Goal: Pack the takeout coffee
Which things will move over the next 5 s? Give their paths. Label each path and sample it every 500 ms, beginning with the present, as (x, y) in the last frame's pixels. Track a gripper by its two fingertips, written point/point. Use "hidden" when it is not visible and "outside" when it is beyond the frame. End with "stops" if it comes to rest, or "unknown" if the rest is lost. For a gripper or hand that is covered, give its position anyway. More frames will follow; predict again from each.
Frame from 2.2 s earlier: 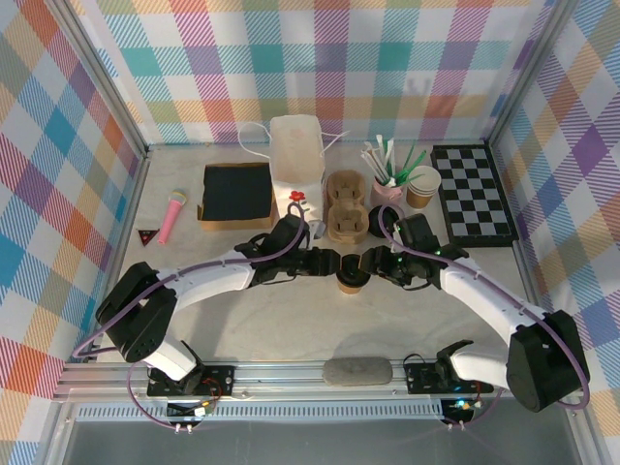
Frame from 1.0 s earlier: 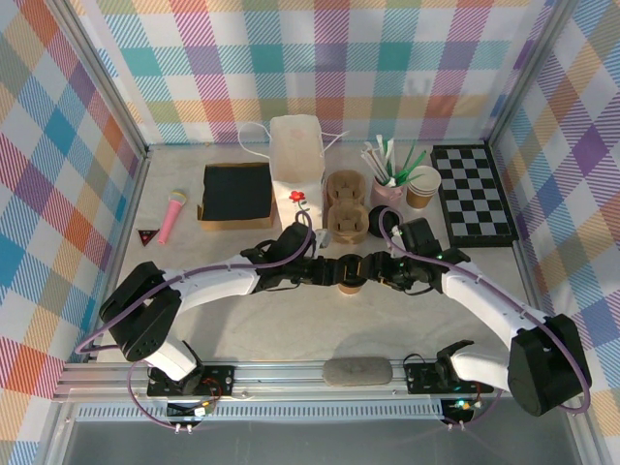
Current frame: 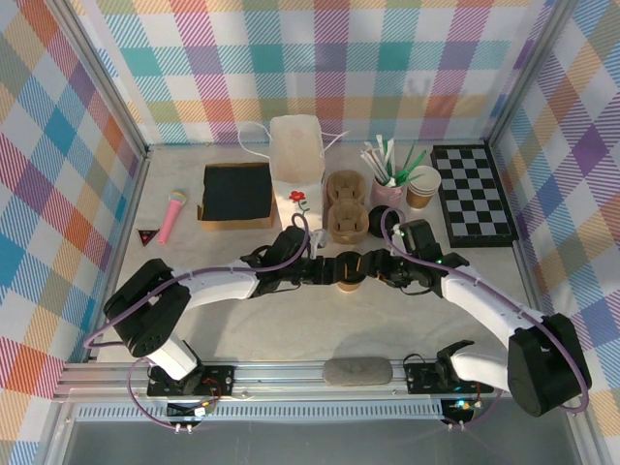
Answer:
brown coffee cup with black lid: (350, 271) (359, 269) (376, 268) (394, 270) (404, 273) (408, 273) (412, 274) stops
robot's left gripper: (334, 272)/(346, 272) (341, 267)/(353, 267) (363, 267)/(375, 268) (380, 270)/(392, 270) (394, 265)/(407, 266) (395, 265)/(409, 265) (397, 268)/(411, 269) (374, 261)/(392, 261) (324, 249)/(341, 248) (279, 265)/(296, 261) (269, 269)/(287, 265)
robot's right gripper: (359, 268)/(371, 274) (365, 265)/(375, 270) (390, 265)/(401, 272) (408, 268)/(420, 277) (423, 263)/(441, 275) (425, 261)/(444, 273) (422, 257)/(441, 269) (411, 253)/(434, 261) (380, 237)/(401, 231) (344, 229)/(359, 212) (334, 246)/(343, 228)

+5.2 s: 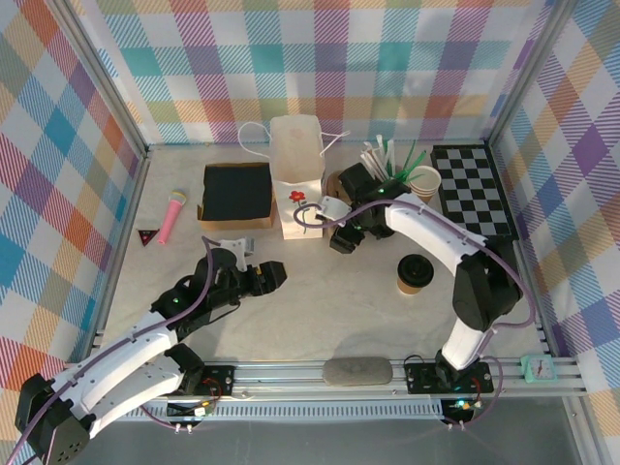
robot's right gripper: (336, 245)/(344, 228) (335, 241)/(340, 225) (336, 238)/(340, 227) (336, 236)/(339, 227) (336, 235)/(337, 232) (335, 234)/(337, 229) (336, 233)/(337, 231) (336, 232)/(337, 230) (339, 222)/(339, 221) (343, 194)/(343, 194) (339, 209)/(339, 208)

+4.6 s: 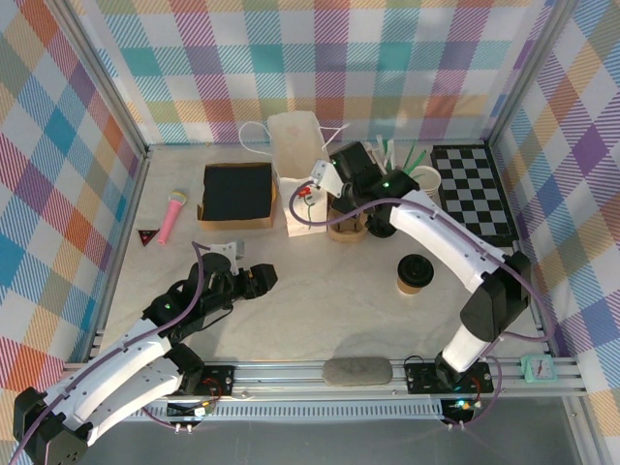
brown pulp cup carrier: (347, 198) (351, 214) (355, 230) (352, 196) stops
robot's left gripper: (256, 274)/(274, 270) (256, 271)/(274, 267) (256, 272)/(274, 268) (256, 270)/(274, 267) (255, 270)/(273, 266) (254, 270)/(273, 266) (253, 270)/(271, 267) (244, 269)/(261, 265) (238, 272)/(257, 268) stops
robot's right gripper: (343, 189)/(343, 189) (339, 222)/(339, 221) (348, 237)/(348, 237) (346, 204)/(346, 203) (342, 212)/(343, 211) (340, 233)/(343, 223) (349, 212)/(358, 192) (340, 206)/(344, 186) (342, 212)/(343, 193) stops

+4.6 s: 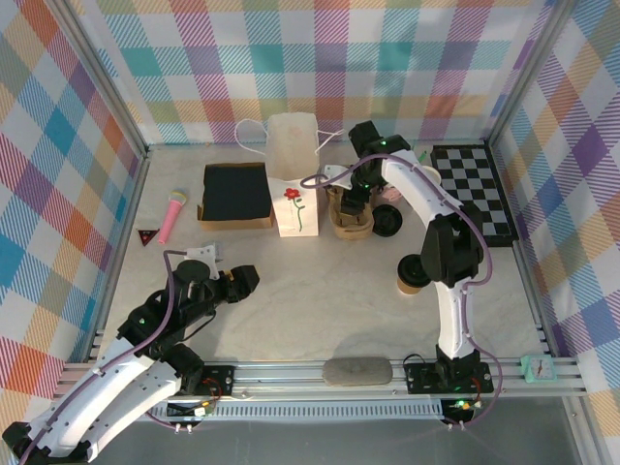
white paper bag with rose print: (294, 174) (294, 174) (294, 174) (294, 174) (294, 174) (294, 174) (294, 174) (291, 183) (288, 214) (293, 231) (296, 238)
brown pulp cup carrier: (350, 199) (349, 199) (349, 199) (349, 199) (355, 211) (361, 223) (361, 225) (362, 228) (367, 228) (365, 220) (353, 211)
robot's left gripper: (237, 273)/(255, 269) (236, 273)/(255, 269) (236, 273)/(255, 269) (236, 273)/(255, 269) (246, 253)/(265, 249) (242, 175)/(263, 165) (257, 162)/(272, 156) (265, 174)/(269, 172) (259, 199)/(263, 197) (266, 232)/(271, 230) (255, 245)/(276, 236)
robot's right gripper: (344, 209)/(346, 190) (345, 211)/(346, 193) (344, 206)/(345, 196) (345, 203)/(346, 193) (356, 219)/(359, 210) (361, 222)/(365, 211) (358, 228)/(362, 218) (358, 231)/(362, 222) (363, 229)/(366, 221) (364, 220)/(367, 212) (352, 215)/(355, 206)

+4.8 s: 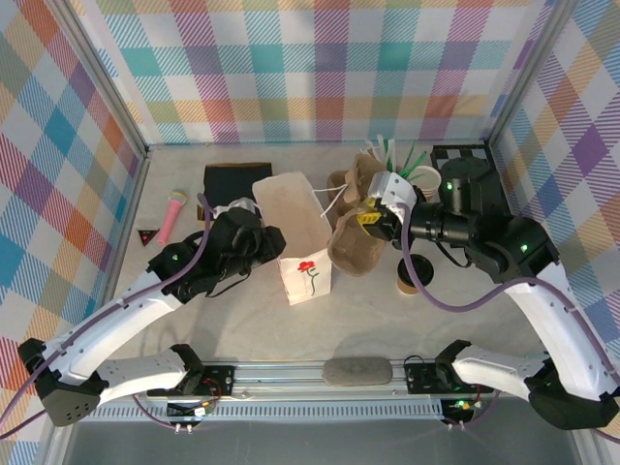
white paper bag with rose print: (296, 238) (296, 238) (296, 238) (296, 238) (297, 239) (297, 242) (298, 250) stops
brown pulp cup carrier: (363, 214) (336, 207) (310, 200) (295, 201) (298, 214) (299, 226) (300, 239) (301, 245) (301, 247) stops
robot's left gripper: (270, 242)/(280, 238) (236, 245)/(261, 236) (218, 239)/(242, 227) (231, 230)/(245, 221) (238, 223)/(244, 219) (238, 220)/(243, 216) (241, 209)/(246, 205) (246, 207)/(251, 204) (247, 208)/(252, 205) (244, 210)/(249, 207) (245, 210)/(245, 209)
robot's right gripper: (358, 216)/(361, 208) (333, 205)/(335, 197) (294, 185)/(294, 177) (291, 203)/(290, 196) (292, 211)/(291, 205) (292, 220)/(291, 215) (296, 233)/(295, 227) (300, 241)/(300, 236) (298, 242)/(298, 237) (299, 247)/(299, 240) (304, 250)/(304, 244)

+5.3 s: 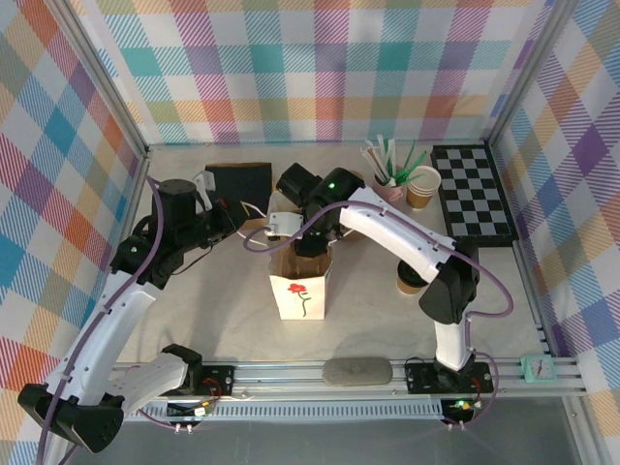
white paper bag with rose print: (299, 254) (298, 254) (296, 254) (294, 254) (293, 254) (292, 253) (289, 249) (286, 244) (289, 235) (290, 235) (294, 241)
brown pulp cup carrier: (303, 252) (303, 256) (303, 261) (303, 264) (303, 265) (301, 265) (293, 260) (284, 256) (307, 237) (286, 233) (291, 237)
robot's left gripper: (245, 210)/(245, 209) (244, 210)/(245, 210) (244, 210)/(245, 210) (239, 212)/(247, 206) (229, 216)/(250, 207) (254, 226)/(272, 222) (268, 229)/(273, 228) (260, 220)/(262, 220) (258, 223)/(260, 223) (270, 231)/(271, 231) (269, 236)/(270, 236)
robot's right gripper: (304, 252)/(304, 245) (305, 254)/(305, 247) (305, 260)/(306, 243) (300, 261)/(302, 240) (297, 238)/(308, 202) (310, 198)/(331, 180) (321, 200)/(324, 198) (315, 200)/(316, 199) (322, 187)/(323, 186) (316, 197)/(317, 196) (313, 211)/(326, 200)

